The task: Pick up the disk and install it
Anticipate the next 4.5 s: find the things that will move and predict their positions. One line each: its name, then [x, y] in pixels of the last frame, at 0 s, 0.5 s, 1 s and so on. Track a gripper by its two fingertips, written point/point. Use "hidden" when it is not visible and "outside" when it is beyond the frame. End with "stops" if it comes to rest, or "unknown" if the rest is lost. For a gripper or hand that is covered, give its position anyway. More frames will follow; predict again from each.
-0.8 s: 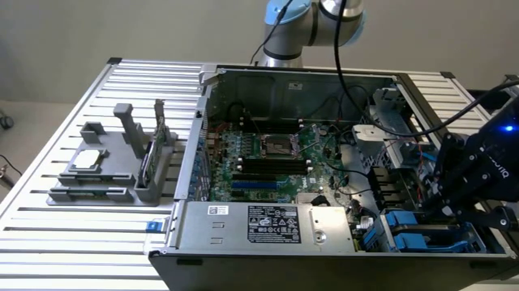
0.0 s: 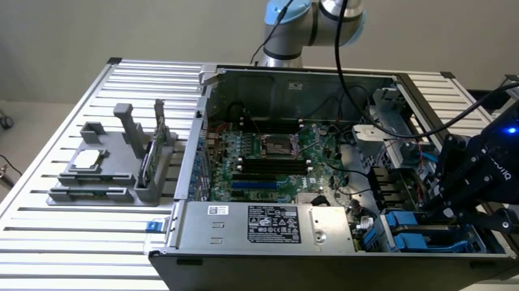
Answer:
gripper: [431, 217]/[429, 212] [430, 217]/[428, 212] [430, 217]/[428, 213] [430, 217]/[428, 213] [429, 218]/[427, 213] [429, 218]/[427, 213] [431, 219]/[427, 209] [436, 215]/[431, 204] [430, 213]/[425, 203] [424, 209]/[420, 198]

